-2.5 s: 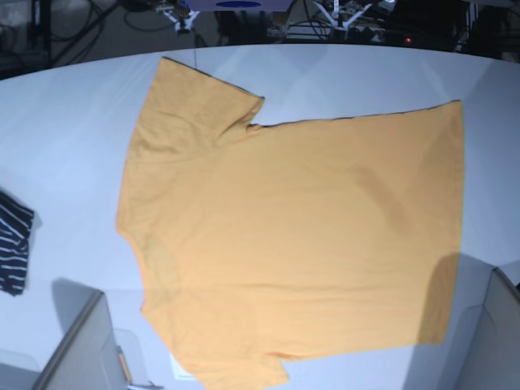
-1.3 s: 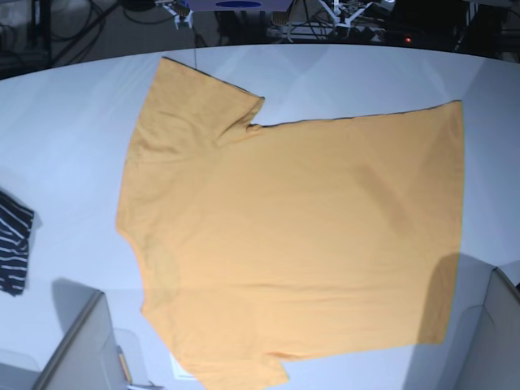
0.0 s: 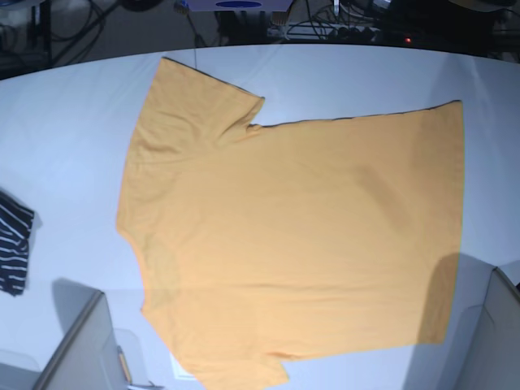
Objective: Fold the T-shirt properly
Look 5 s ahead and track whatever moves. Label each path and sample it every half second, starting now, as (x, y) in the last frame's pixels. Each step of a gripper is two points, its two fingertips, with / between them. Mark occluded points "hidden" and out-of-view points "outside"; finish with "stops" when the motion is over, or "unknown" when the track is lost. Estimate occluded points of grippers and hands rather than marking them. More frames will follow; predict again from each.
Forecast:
robot's left gripper: outside outside (390, 25)/(390, 25) (401, 48)/(401, 48) (427, 66)/(401, 67) (456, 80)/(436, 85) (470, 83)/(453, 92) (472, 81)/(457, 92) (469, 98)/(459, 112) (457, 112)/(447, 126) (445, 123)/(444, 123)
robot's right gripper: outside (103, 5)/(103, 5) (104, 69)/(104, 69) (137, 104)/(127, 96) (131, 111)/(119, 96) (165, 113)/(152, 100) (164, 101)/(163, 101) stops

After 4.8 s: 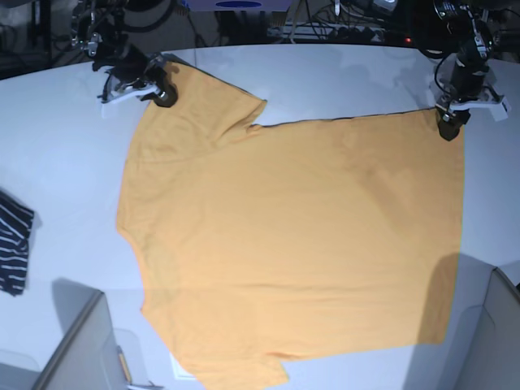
yellow T-shirt: (284, 228) (284, 226) (284, 215) (284, 210) (284, 220) (287, 236) (288, 247) (288, 251) (288, 255) stops
robot's left gripper: (454, 120)/(445, 134) (445, 122)/(444, 123) (450, 108)/(449, 109) (453, 116)/(452, 117) (460, 142)/(459, 142) (455, 170)/(454, 170) (455, 182)/(454, 183) (449, 203)/(449, 203) (450, 217)/(450, 217) (448, 219)/(448, 219) (451, 223)/(451, 224)
robot's right gripper: (165, 101)/(165, 101) (163, 101)/(163, 101) (155, 84)/(155, 84) (155, 97)/(155, 97) (155, 145)/(155, 145) (158, 199)/(157, 199) (158, 221)/(158, 221) (156, 240)/(156, 240) (147, 240)/(147, 240) (148, 250)/(148, 250) (159, 262)/(158, 262)

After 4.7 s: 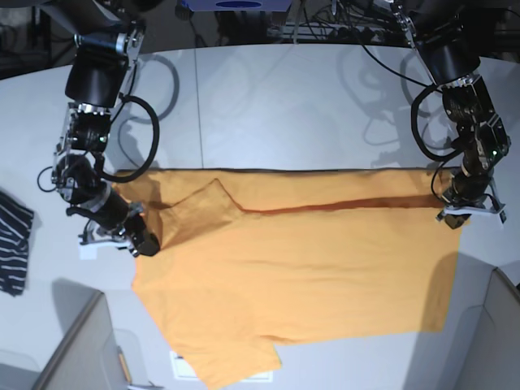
yellow T-shirt: (288, 258) (288, 259) (288, 259) (288, 259) (288, 259) (288, 259) (288, 259) (288, 259) (288, 259) (288, 257) (292, 238)
robot's left gripper: (450, 224)/(449, 225) (452, 226)/(451, 227) (447, 223)/(447, 223) (454, 222)/(445, 230) (500, 210)/(485, 231) (481, 157)/(469, 177) (464, 166)/(452, 186) (460, 175)/(451, 196) (459, 179)/(451, 200) (450, 185)/(450, 186) (457, 172)/(457, 173)
robot's right gripper: (149, 254)/(149, 254) (162, 264)/(162, 263) (162, 263)/(162, 263) (151, 259)/(147, 249) (106, 229)/(103, 218) (125, 186)/(120, 162) (126, 195)/(123, 170) (125, 197)/(122, 173) (127, 205)/(125, 181) (126, 188)/(126, 187) (126, 178)/(126, 177)

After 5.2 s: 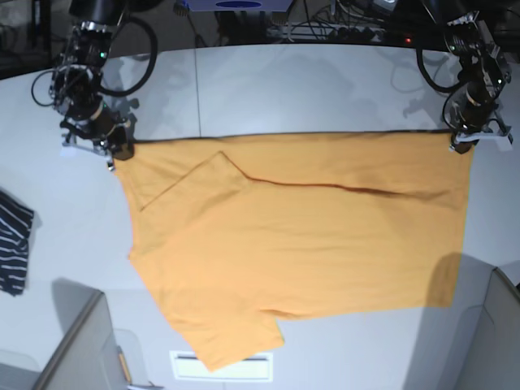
yellow T-shirt: (293, 229) (293, 208) (292, 187) (292, 166) stops
robot's left gripper: (458, 151)/(457, 152) (462, 129)/(461, 130) (459, 98)/(459, 99) (460, 86)/(459, 86) (461, 87)/(460, 88) (472, 79)/(456, 92) outside/(510, 117) (474, 175)/(474, 175) (470, 181)/(470, 181) (481, 173)/(481, 173) (480, 174)/(479, 174)
robot's right gripper: (121, 159)/(121, 158) (116, 125)/(116, 125) (118, 93)/(118, 92) (118, 77)/(117, 76) (117, 73)/(117, 73) (118, 80)/(113, 65) (68, 118)/(64, 103) (109, 224)/(102, 209) (120, 267)/(100, 249) (171, 272)/(144, 262) (174, 270)/(150, 262)

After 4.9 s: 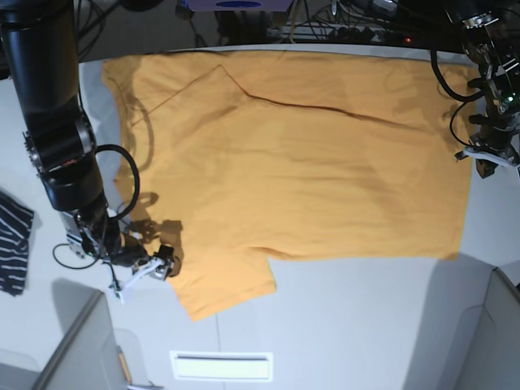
robot's left gripper: (479, 174)/(479, 174) (479, 172)/(479, 172) (501, 207)/(481, 222) (487, 241)/(464, 250) (468, 230)/(445, 238) (458, 234)/(436, 241) (444, 233)/(443, 233) (444, 226)/(443, 226) (445, 218)/(443, 218) (446, 221)/(444, 221) (454, 231)/(453, 231)
robot's right gripper: (173, 272)/(146, 262) (183, 267)/(162, 263) (166, 263)/(165, 263) (164, 263)/(163, 263) (166, 264)/(166, 264) (169, 264)/(168, 264) (167, 265)/(166, 264) (163, 268)/(162, 268) (166, 263)/(165, 263) (165, 251)/(165, 251) (160, 251)/(160, 251)

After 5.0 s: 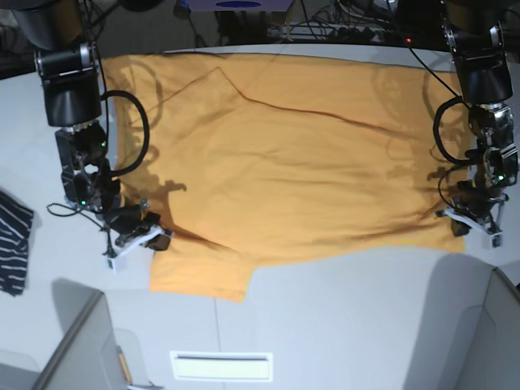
yellow T-shirt: (287, 161) (287, 159) (286, 158) (286, 157) (285, 151) (284, 146) (282, 140) (279, 133) (279, 126) (278, 121) (279, 117)
robot's left gripper: (454, 231)/(453, 231) (454, 229)/(453, 229) (453, 233)/(452, 233) (451, 227)/(450, 227) (446, 219)/(445, 219) (440, 210)/(439, 210) (450, 195)/(449, 195) (451, 187)/(450, 187) (462, 179)/(461, 179) (457, 158)/(455, 158) (465, 146)/(464, 146)
robot's right gripper: (160, 251)/(160, 251) (164, 245)/(163, 244) (154, 250)/(153, 250) (157, 241)/(157, 241) (145, 234)/(145, 234) (128, 231)/(127, 230) (135, 213)/(135, 213) (121, 202)/(120, 201) (122, 190)/(121, 190) (127, 168)/(126, 168) (129, 148)/(129, 148)

